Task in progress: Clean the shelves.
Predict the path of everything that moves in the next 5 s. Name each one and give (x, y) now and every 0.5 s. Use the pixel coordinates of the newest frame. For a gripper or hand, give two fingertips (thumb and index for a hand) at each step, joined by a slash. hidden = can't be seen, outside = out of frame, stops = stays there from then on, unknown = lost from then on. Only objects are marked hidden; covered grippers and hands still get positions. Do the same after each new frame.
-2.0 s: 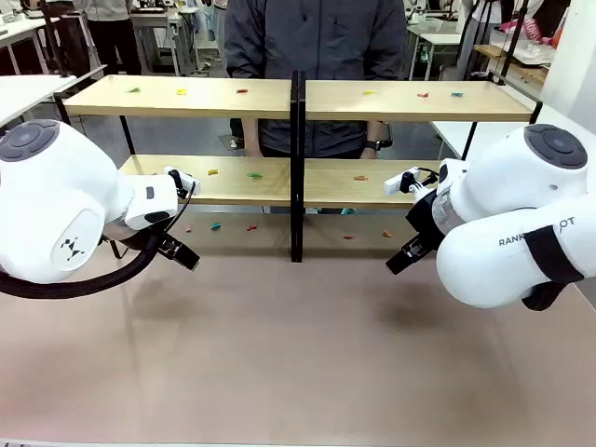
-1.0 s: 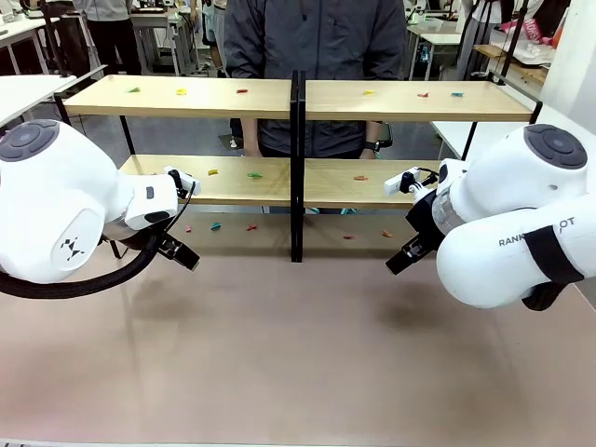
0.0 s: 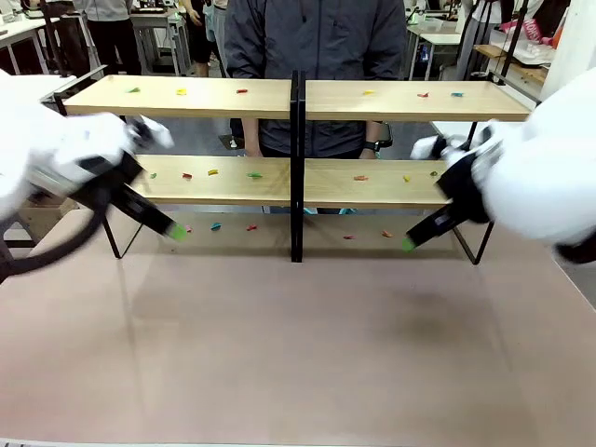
turquoise duster: (312, 209) (312, 209) (312, 209) (309, 195) (297, 116) (303, 20) hidden hidden hidden (207, 17) (207, 20)
hand on the left: (268, 193)/(264, 206) (268, 193)/(264, 206) (268, 193)/(264, 206) (270, 181)/(266, 196) (282, 110)/(282, 130) (296, 11)/(306, 31) outside outside outside (228, 21)/(251, 31) (228, 22)/(250, 33)
robot's left gripper: (172, 229)/(147, 209) (14, 142)/outside outside outside outside outside outside outside outside outside outside/(10, 75)
robot's right gripper: (439, 224)/(407, 240) (576, 169)/(545, 178) outside/(592, 173) outside outside outside outside stops

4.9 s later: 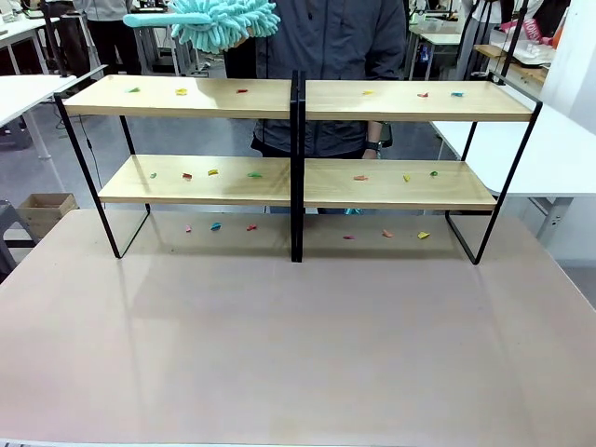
turquoise duster: (207, 20) (207, 20) (207, 20) (209, 22) (212, 24) (215, 22) (216, 18) (203, 11) (177, 0) hidden hidden
turquoise duster: (352, 209) (352, 209) (352, 209) (353, 209) (356, 209) (359, 209) (365, 209) (370, 209) (369, 208) (368, 207) (363, 207)
hand on the left: (228, 22)/(250, 33) (228, 22)/(250, 33) (228, 22)/(249, 33) (229, 24)/(251, 34) (232, 26)/(255, 35) (234, 26)/(257, 36) (237, 26)/(260, 30) (250, 90)/(262, 95) (271, 194)/(266, 207) (272, 201)/(266, 211) (273, 206)/(265, 213)
hand on the right: (357, 189)/(359, 204) (357, 189)/(360, 204) (357, 189)/(360, 204) (359, 190)/(362, 204) (362, 191)/(365, 205) (365, 191)/(368, 205) (372, 191)/(375, 205) (379, 194)/(382, 207) (379, 199)/(383, 211) (378, 204)/(383, 214) (377, 206)/(383, 214)
robot's left gripper: outside outside/(91, 45) outside/(113, 45) outside/(185, 48) outside/(200, 40) outside/(205, 36) (206, 12)/(206, 22) (204, 9)/(205, 18) outside outside outside

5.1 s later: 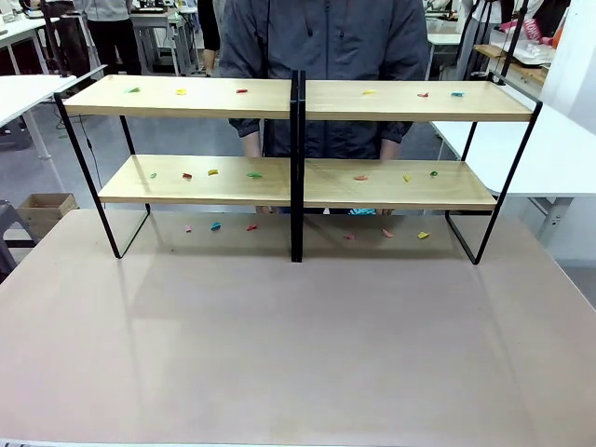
turquoise duster: hidden hidden hidden hidden (5, 121) (18, 191) (57, 237) (114, 235) (157, 218) (190, 207) (222, 197)
turquoise duster: (361, 207) hidden (333, 151) (343, 19) (321, 37) (327, 55) (353, 61) (394, 61) (425, 62) (444, 62) (462, 62)
blue paper scrap: (457, 94) (457, 94) (457, 94) (457, 94) (457, 94) (457, 94) (457, 94) (457, 94) (464, 111) (482, 155) (500, 198)
hand on the left: (274, 207)/(264, 213) (306, 177)/(304, 191) (307, 116)/(309, 135) (306, 9)/(308, 27) (312, 11)/(311, 30) (332, 22)/(329, 36) (358, 27)/(353, 39) (384, 27)/(380, 40) (404, 29)/(401, 43) (419, 32)/(414, 46) (433, 35)/(427, 49)
hand on the right: (377, 206)/(383, 214) (362, 181)/(364, 194) (400, 190)/(403, 203) (382, 190)/(385, 203) (385, 189)/(387, 202) (385, 189)/(387, 202) (385, 189)/(388, 202) (387, 189)/(389, 202) (390, 189)/(392, 202) (393, 188)/(396, 201) (397, 188)/(399, 201)
robot's left gripper: outside outside outside outside outside outside outside (106, 248)/(103, 252) (111, 248)/(108, 252) (168, 216)/(164, 220) (220, 227)/(215, 230)

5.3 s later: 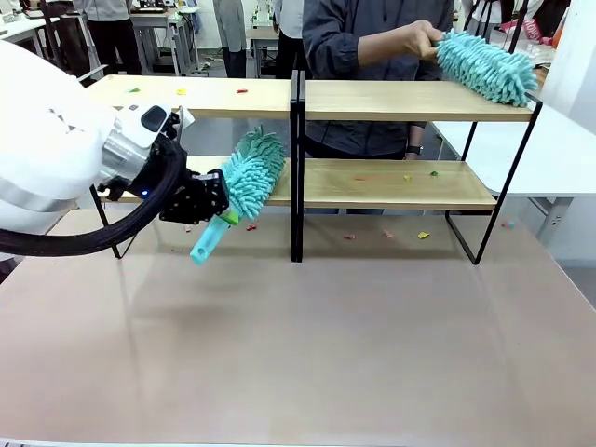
turquoise duster: (241, 191) (237, 191) (188, 188) (128, 185) (101, 184) (121, 186) (164, 189) (65, 209) hidden hidden hidden
turquoise duster: (473, 62) (466, 30) (375, 136) (299, 201) hidden hidden (274, 198) (281, 202) (299, 177) (317, 153) (353, 139)
green paper scrap: hidden hidden hidden hidden (79, 239) (87, 257) stops
hand on the left: (442, 36)/(435, 51) (421, 28)/(420, 41) (347, 118)/(344, 131) (288, 181)/(284, 194) (275, 194)/(270, 207) (274, 201)/(265, 212) (271, 191)/(264, 205) (280, 187)/(274, 200) (303, 147)/(296, 160) (325, 108)/(317, 121) (353, 87)/(346, 100)
hand on the right: (399, 187)/(401, 200) (398, 187)/(400, 200) (399, 190)/(402, 203) (392, 193)/(395, 205) (382, 199)/(388, 210) (379, 205)/(386, 214) (381, 202)/(386, 212) (380, 193)/(384, 205) (389, 192)/(392, 204) (397, 191)/(400, 204) (402, 191)/(405, 204)
robot's left gripper: (236, 219)/(231, 222) (229, 222)/(223, 225) (192, 215)/(186, 217) (136, 220)/(130, 223) (113, 198)/(106, 200) (135, 212)/(128, 214) (155, 214)/(149, 216) (5, 245)/(5, 247) outside outside outside

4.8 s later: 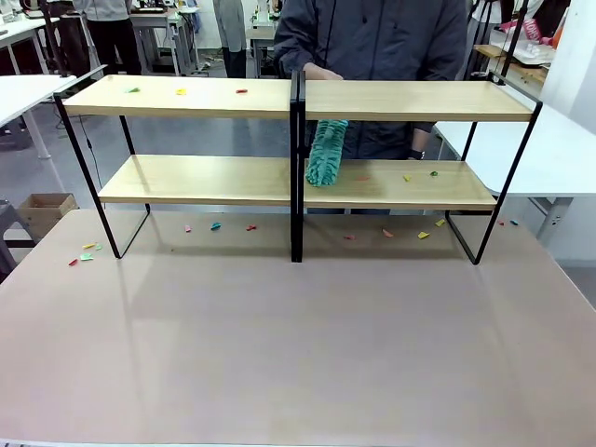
turquoise duster: hidden hidden hidden (0, 23) (23, 135) (50, 175) (163, 328) (218, 331) (273, 335) (207, 312) (110, 284)
turquoise duster: (328, 138) (391, 142) (411, 138) (401, 129) (337, 164) (282, 200) hidden hidden (319, 179) (340, 187) (367, 196)
orange paper scrap: (360, 178) hidden hidden (470, 238) stops
yellow paper scrap: (406, 178) hidden hidden (453, 238) stops
dark green paper scrap: (434, 173) (434, 173) hidden (456, 223) stops
hand on the left: (338, 84)/(331, 97) (375, 92)/(368, 105) (373, 97)/(369, 110) (348, 98)/(345, 111) (321, 154)/(313, 165) (283, 190)/(278, 203) (280, 202)/(275, 211) (299, 173)/(291, 180) (317, 145)/(307, 148) (342, 144)/(332, 149) (368, 151)/(358, 159)
hand on the right: (402, 191)/(405, 204) outside outside (399, 187)/(401, 200) (394, 191)/(397, 204) (387, 196)/(392, 208) (387, 204)/(394, 213) (393, 196)/(398, 207) (398, 189)/(402, 201) (402, 185)/(405, 198) (405, 183)/(407, 196)
robot's left gripper: outside outside outside outside outside outside (102, 365)/(100, 365) (221, 353)/(215, 353) (250, 360)/(243, 361) (271, 374)/(265, 375) (68, 324)/(68, 326)

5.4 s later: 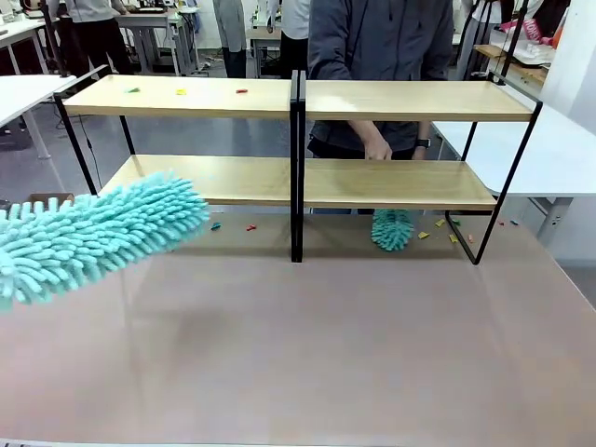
turquoise duster: (33, 261) (49, 277) (112, 302) (161, 301) (181, 279) (200, 256) (215, 253) (230, 249) (222, 249) (180, 255) (138, 261)
turquoise duster: (388, 204) (416, 204) (439, 201) (415, 199) (364, 199) (312, 198) (300, 173) (289, 148) (271, 120) (242, 86) (213, 52)
red paper scrap: (242, 91) (242, 91) (242, 91) (242, 91) (242, 91) (242, 91) (242, 91) (242, 91) (233, 91) (211, 92) (188, 92)
yellow paper scrap: (440, 223) hidden hidden hidden hidden (459, 218) stops
yellow paper scrap: (424, 235) hidden hidden hidden hidden (498, 229) stops
hand on the left: (389, 156)/(380, 167) (406, 156)/(398, 165) (417, 154)/(408, 162) (392, 158)/(383, 166) (346, 166)/(338, 176) (299, 174)/(293, 186) (286, 151)/(280, 163) (273, 128)/(266, 140) (259, 98)/(250, 109) (243, 58)/(232, 64) (226, 19)/(213, 20)
hand on the right: (407, 181)/(410, 195) (407, 181)/(410, 195) (408, 181)/(410, 195) (406, 183)/(409, 196) (402, 186)/(405, 199) (399, 189)/(401, 202) (393, 194)/(396, 206) (387, 199)/(391, 210) (384, 200)/(388, 211) (384, 196)/(388, 208) (384, 191)/(387, 205)
robot's left gripper: outside outside (61, 344)/(58, 347) (164, 294)/(159, 296) (171, 285)/(166, 287) (190, 277)/(185, 279) (228, 261)/(223, 263) (242, 266)/(237, 268) (211, 278)/(206, 280) (164, 280)/(159, 282) (151, 295)/(145, 298)

